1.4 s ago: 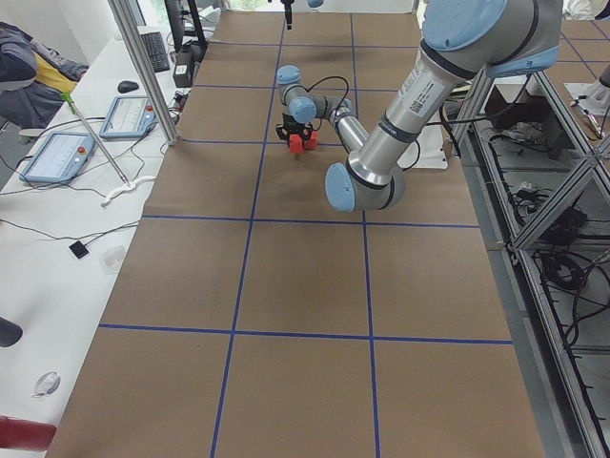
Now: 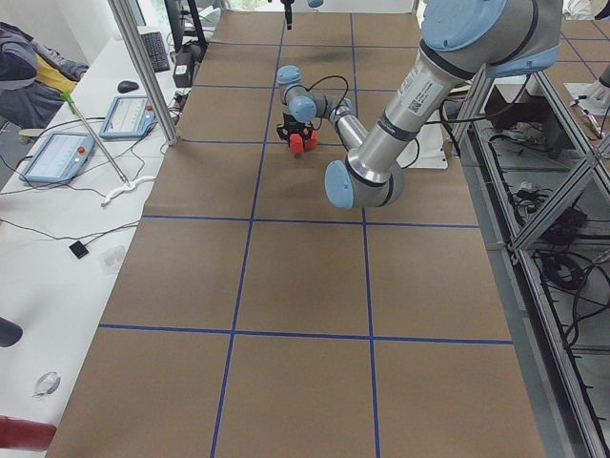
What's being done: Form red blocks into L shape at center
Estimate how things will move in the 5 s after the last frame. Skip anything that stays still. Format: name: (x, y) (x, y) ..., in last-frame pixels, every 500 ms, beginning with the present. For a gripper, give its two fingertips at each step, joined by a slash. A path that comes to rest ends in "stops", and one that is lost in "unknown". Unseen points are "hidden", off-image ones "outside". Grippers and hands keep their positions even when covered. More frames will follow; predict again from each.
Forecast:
robot's left gripper: (291, 146)/(303, 146) (290, 147)/(303, 147) (290, 148)/(302, 148) (290, 148)/(302, 148) (290, 148)/(302, 148) (290, 149)/(303, 149) (288, 148)/(306, 148) (284, 141)/(305, 141) (262, 148)/(285, 148) (226, 199)/(252, 195) (219, 307)/(245, 286)

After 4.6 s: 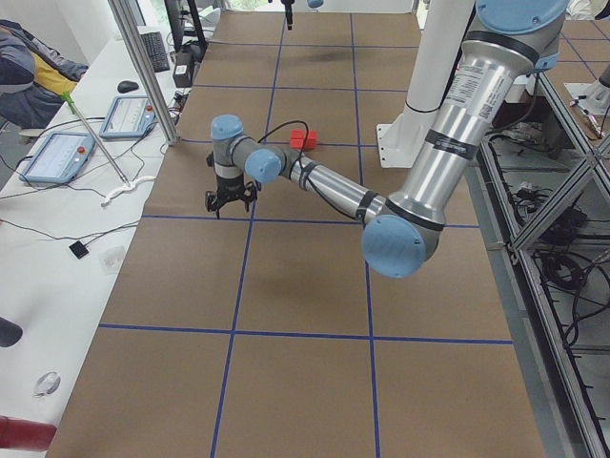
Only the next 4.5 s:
robot's left gripper: (219, 220)/(246, 213) (227, 330)/(252, 305) (255, 368)/(273, 335) (260, 350)/(272, 316) stops
robot's right gripper: (290, 30)/(289, 20) (290, 30)/(289, 20) (290, 28)/(288, 18) (289, 28)/(288, 18) (288, 18)/(287, 9) (296, 11)/(295, 2) stops

